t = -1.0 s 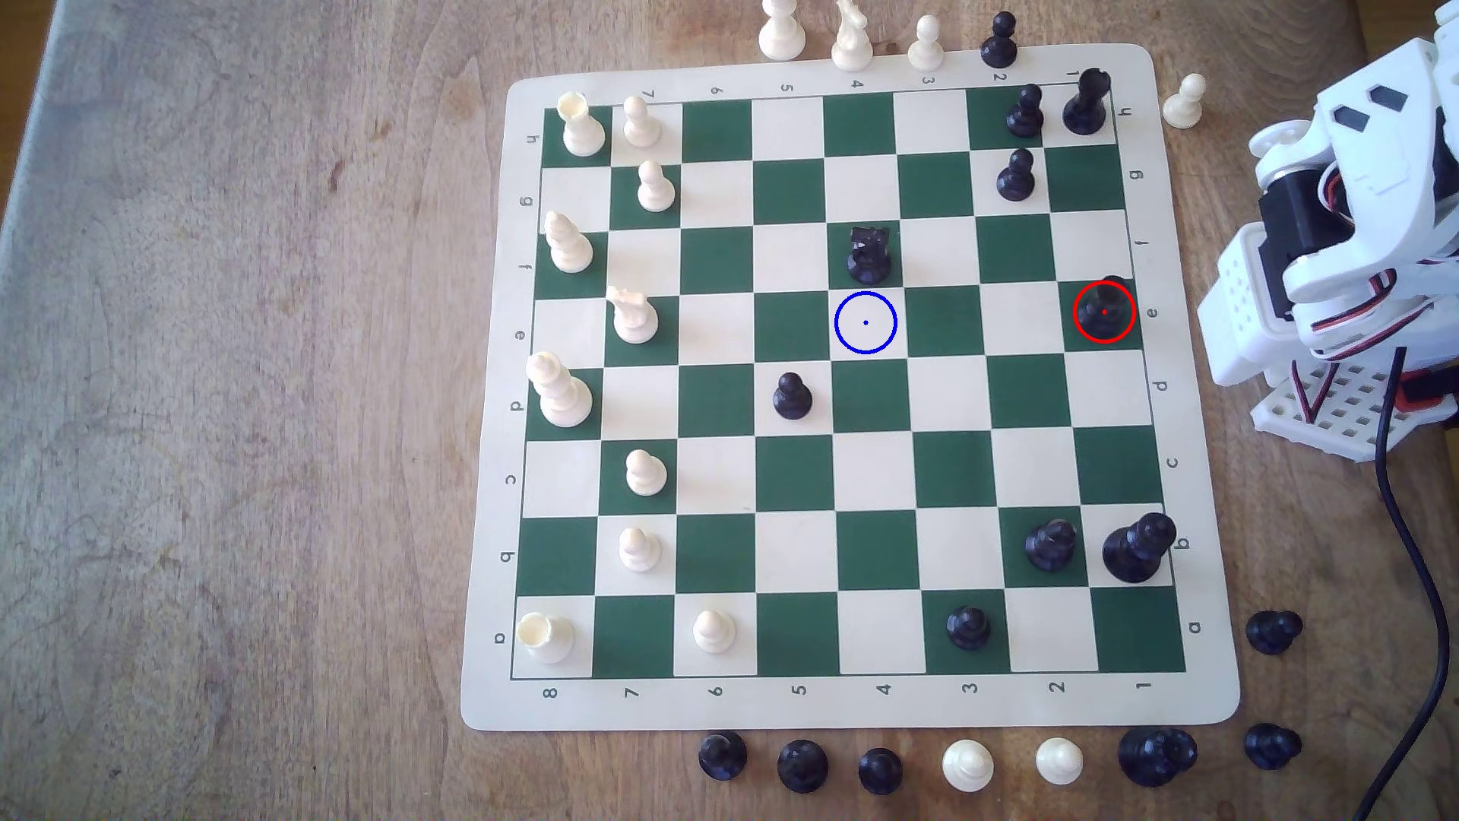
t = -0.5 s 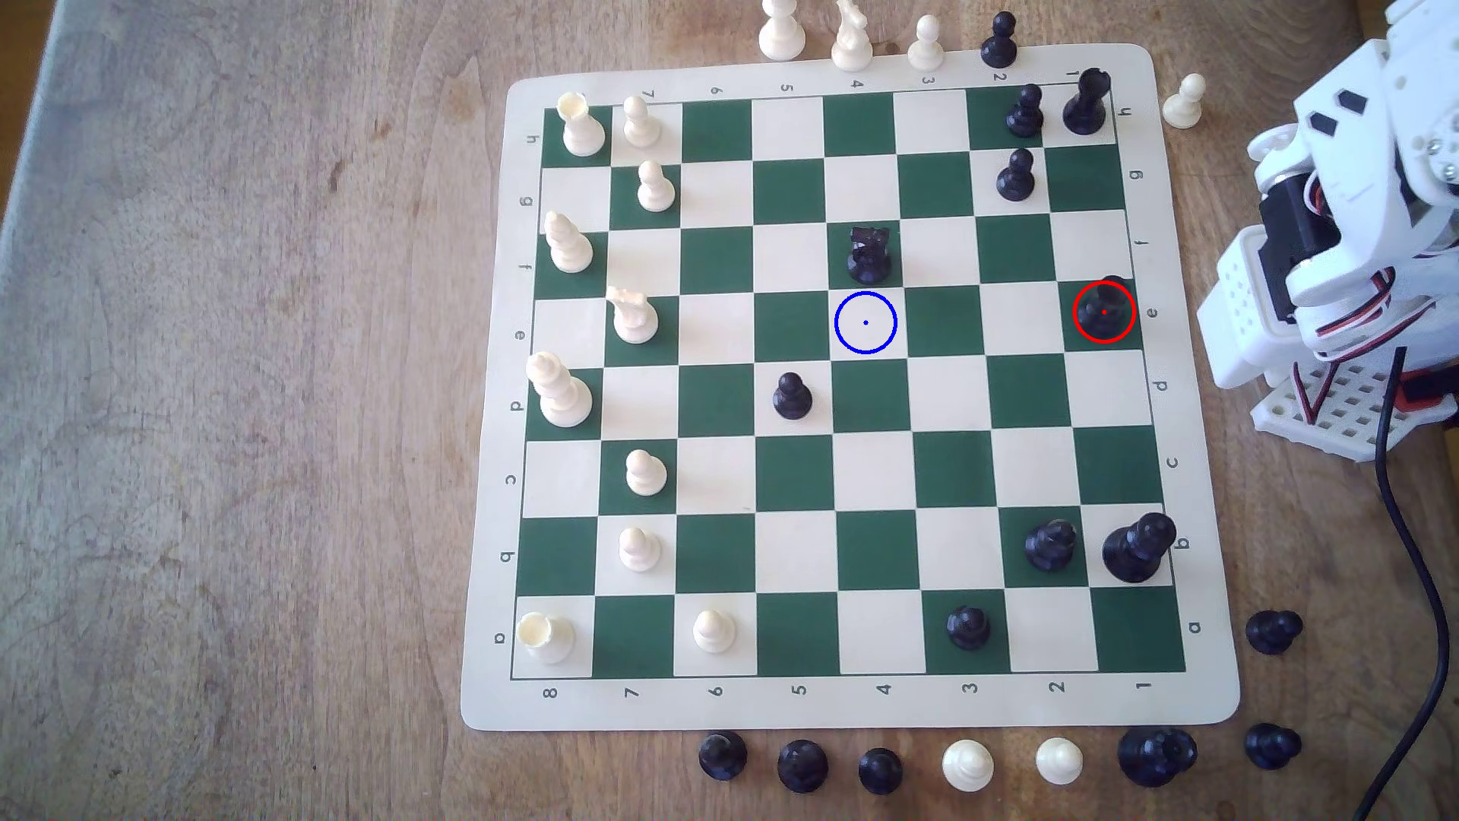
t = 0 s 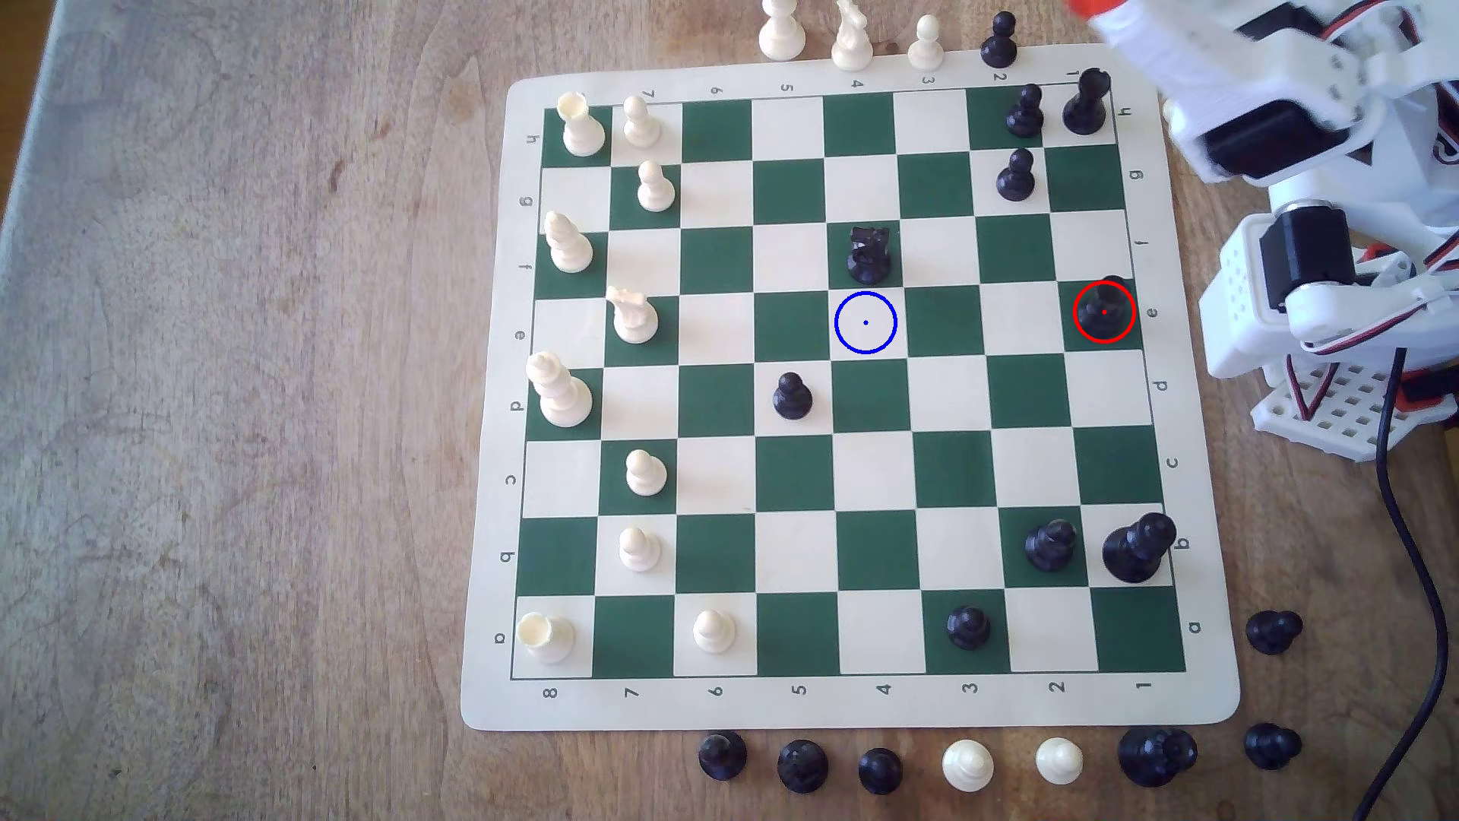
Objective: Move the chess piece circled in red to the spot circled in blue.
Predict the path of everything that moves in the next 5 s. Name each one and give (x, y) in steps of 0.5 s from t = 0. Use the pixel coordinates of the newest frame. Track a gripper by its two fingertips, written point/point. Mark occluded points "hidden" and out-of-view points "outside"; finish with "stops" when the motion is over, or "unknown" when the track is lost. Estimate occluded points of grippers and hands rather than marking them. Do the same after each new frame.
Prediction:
black rook: (1103, 308) (1103, 308) (1103, 308) (1103, 308) (1103, 308) (1103, 308) (1103, 308) (1103, 308) (1106, 296) (1109, 283) (1098, 279)
gripper: outside (1025, 51)/(1023, 58) (1119, 122)/(1110, 138) (1164, 212)/(1144, 245) (1148, 256)/(1138, 290) (1118, 270)/(1109, 309) (1103, 274)/(1094, 311) (1099, 278)/(1092, 310) (1102, 282)/(1097, 304) (1123, 286)/(1120, 299) (1078, 260)/(1077, 274)

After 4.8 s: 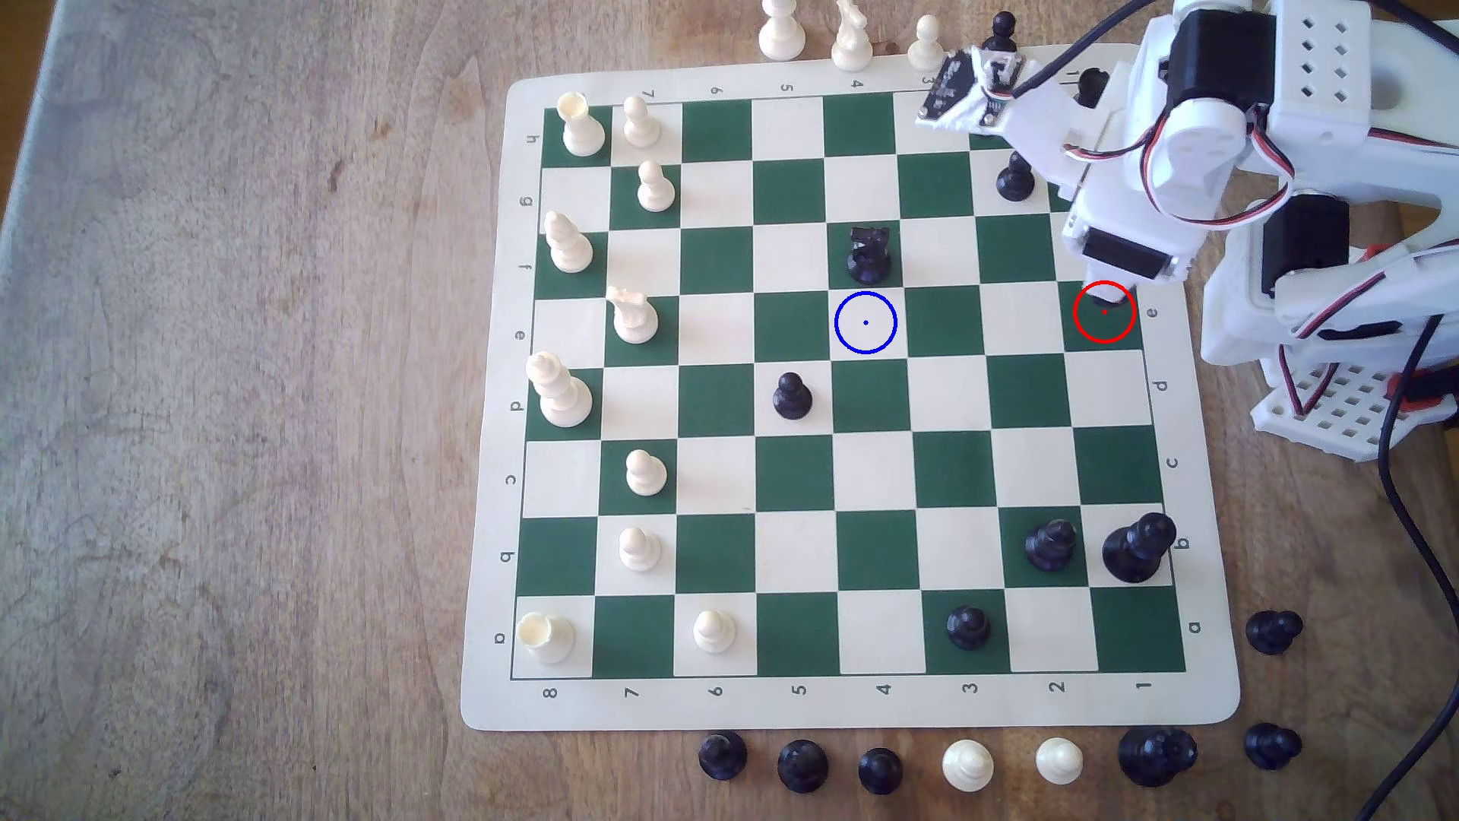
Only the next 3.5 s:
black rook: (1110, 276) (1081, 282) (1034, 294) (975, 309) (916, 324) (895, 323) (873, 322) (867, 322)
gripper: (1105, 262)/(1103, 275) (1063, 268)/(1062, 282) (1042, 278)/(1042, 292) (973, 300)/(973, 314) (908, 311)/(907, 324) (869, 304)/(867, 317) (857, 303)/(855, 316) (855, 305)/(853, 318)

